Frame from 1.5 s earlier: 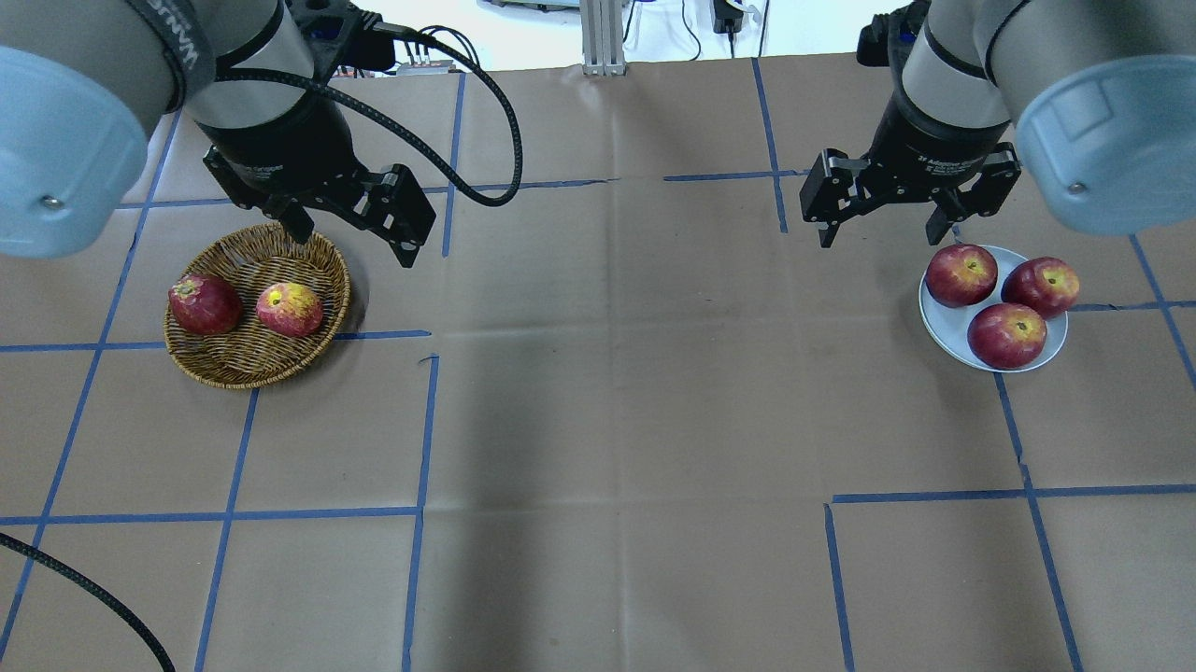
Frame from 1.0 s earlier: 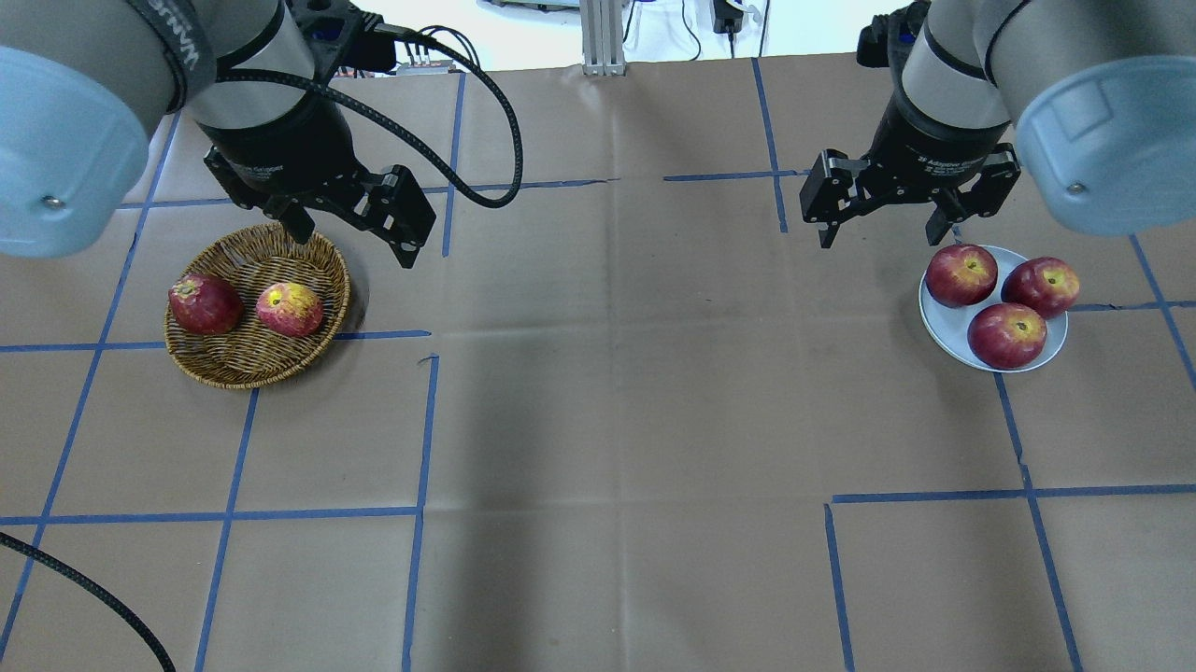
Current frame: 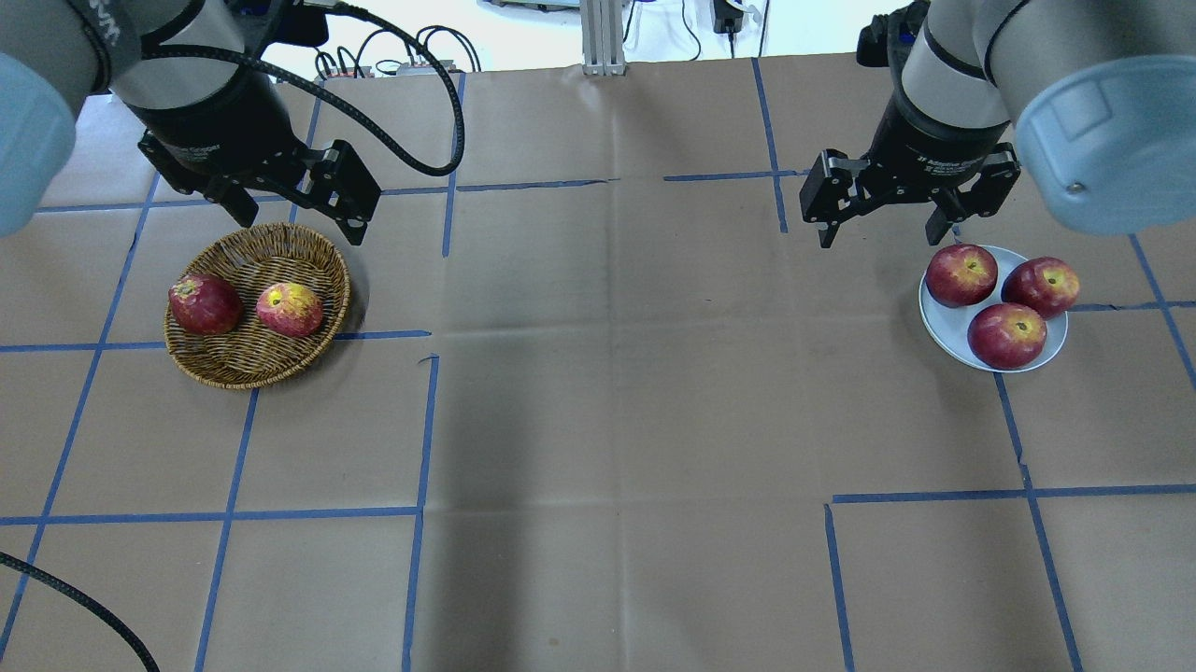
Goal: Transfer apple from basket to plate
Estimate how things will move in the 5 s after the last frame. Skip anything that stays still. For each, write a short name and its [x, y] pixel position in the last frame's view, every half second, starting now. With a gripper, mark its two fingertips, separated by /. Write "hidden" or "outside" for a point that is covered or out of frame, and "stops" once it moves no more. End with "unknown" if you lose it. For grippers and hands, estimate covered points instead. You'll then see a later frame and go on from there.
red-yellow apple: [290, 308] [290, 308] [290, 308] [290, 308] [290, 308] [290, 308] [290, 308] [288, 302] [337, 275] [451, 246] [560, 309]
robot's left gripper: [260, 220]/[359, 235] [257, 237]/[351, 249] [235, 276]/[313, 288] [251, 276]/[315, 291] [254, 275]/[315, 286] [264, 286]/[322, 297] [273, 299]/[328, 309] [279, 299]/[321, 306] [299, 263]/[335, 268] [438, 236]/[484, 235] [561, 271]/[604, 269]

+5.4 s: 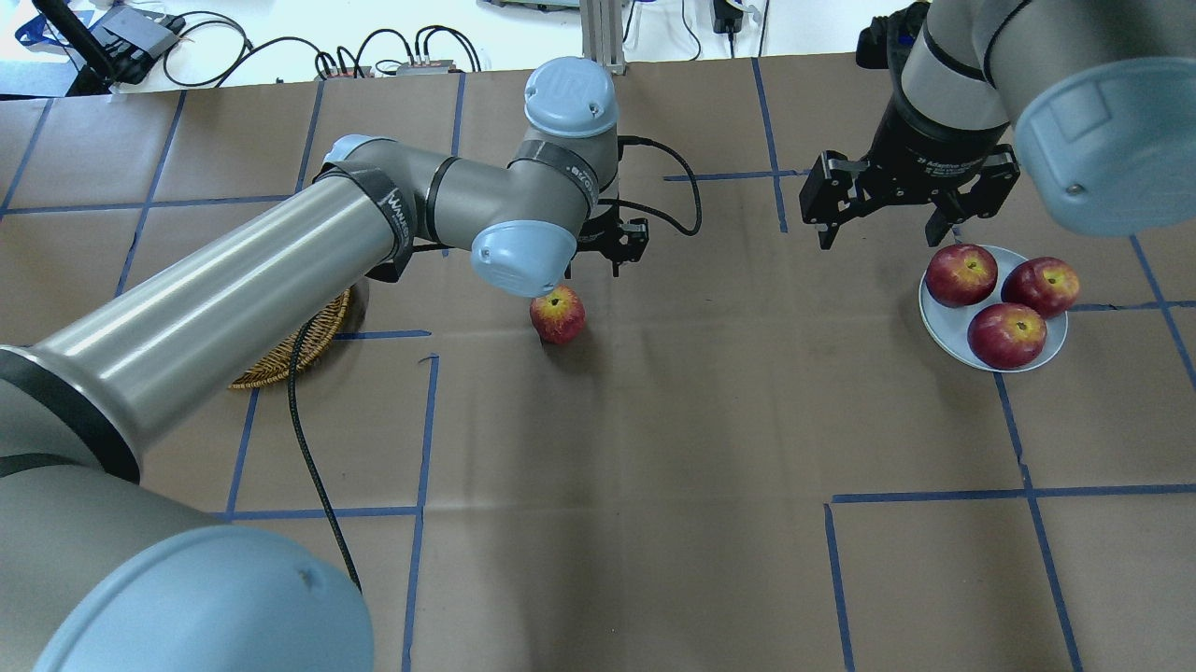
robot's left gripper: [569, 267]/[613, 265] [543, 261]/[598, 259] [520, 273]/[585, 283] [524, 269]/[585, 294] [530, 267]/[584, 300] [537, 269]/[582, 311] [538, 273]/[580, 316] [530, 245]/[574, 290] [436, 212]/[494, 252] [287, 219]/[363, 249] [212, 226]/[300, 242]
robot's right gripper: [828, 239]/[926, 237] [828, 239]/[927, 237] [827, 238]/[926, 236] [821, 235]/[920, 233] [786, 225]/[884, 222] [783, 224]/[881, 221] [784, 224]/[882, 221] [784, 223]/[881, 220] [781, 227]/[878, 224] [727, 223]/[819, 222] [614, 231]/[696, 232]

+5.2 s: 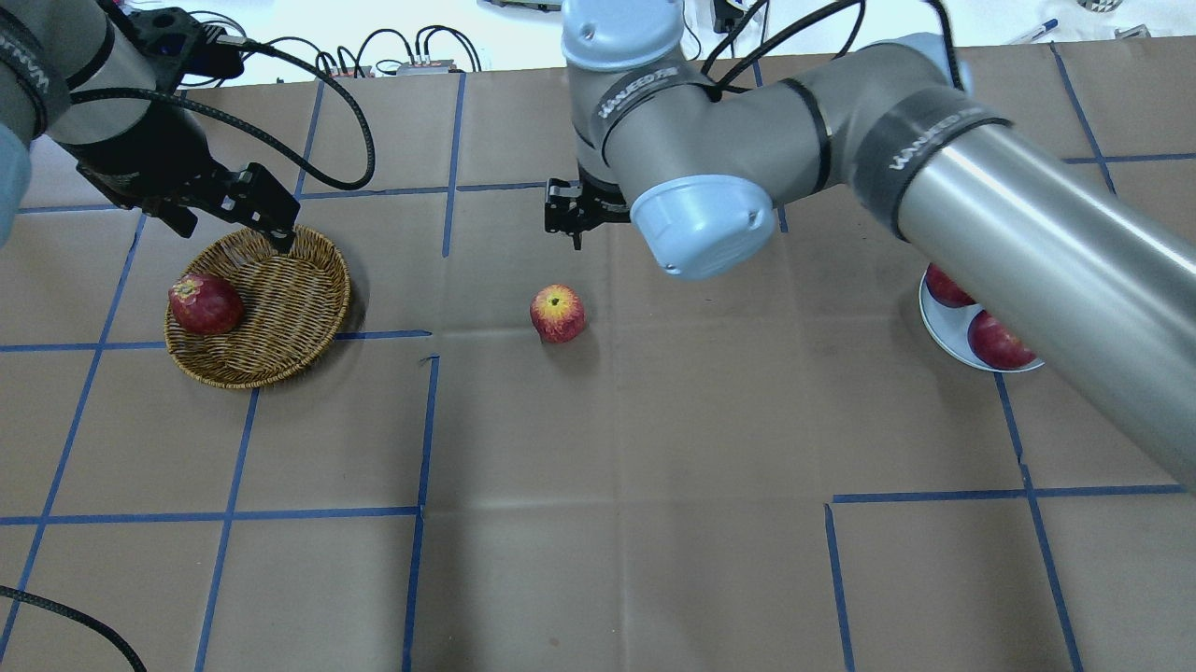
red-yellow apple: [557, 314] [557, 314] [557, 314] [560, 315] [625, 270] [725, 220] [915, 221] [1039, 260] [1036, 265] [1033, 271] [1031, 274]
robot's left gripper: [197, 230]/[286, 244] [180, 224]/[270, 235] [180, 229]/[272, 235] [180, 228]/[272, 233] [185, 226]/[277, 228] [183, 229]/[278, 222] [208, 234]/[302, 225] [226, 239]/[321, 231] [233, 243]/[326, 235] stops
robot's right gripper: [584, 240]/[663, 243] [537, 272]/[606, 276] [532, 304]/[596, 306] [542, 318]/[590, 318] [567, 283]/[610, 284] [699, 222]/[748, 220] [893, 210]/[943, 200] [1004, 264]/[1049, 253] [1005, 283]/[1050, 272] stops

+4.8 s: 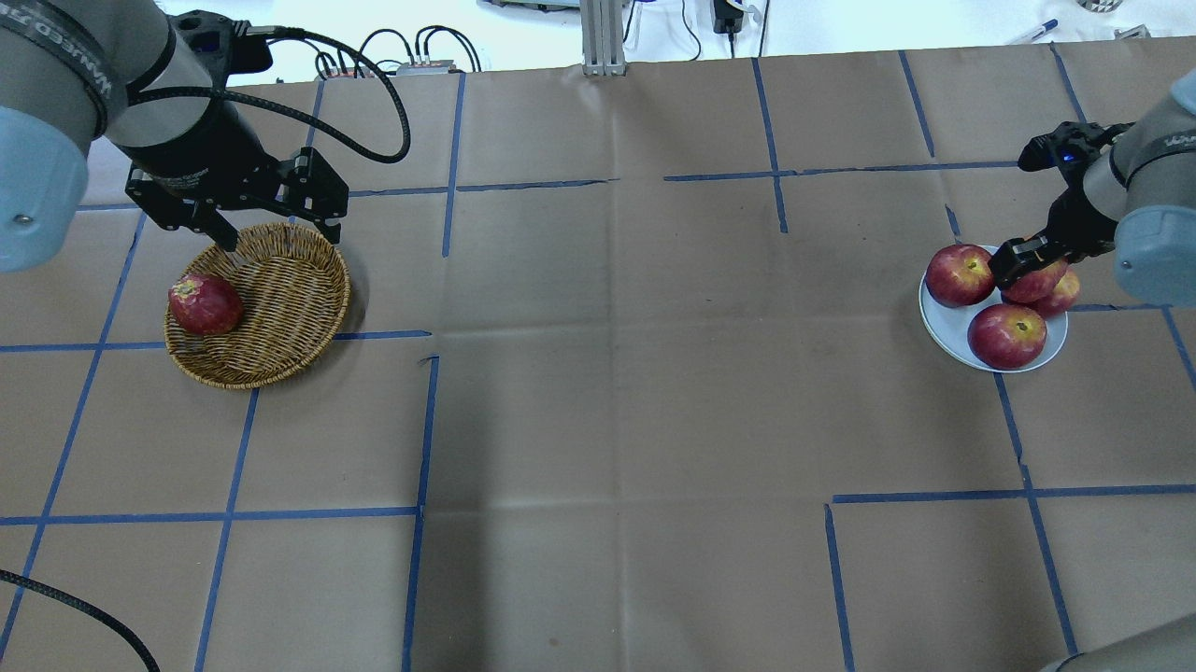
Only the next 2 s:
robot's right gripper: [1005, 278]/[1049, 266] [1000, 271]/[1067, 254] [985, 228]/[1059, 212] [879, 237]/[964, 233] [837, 252]/[933, 252]

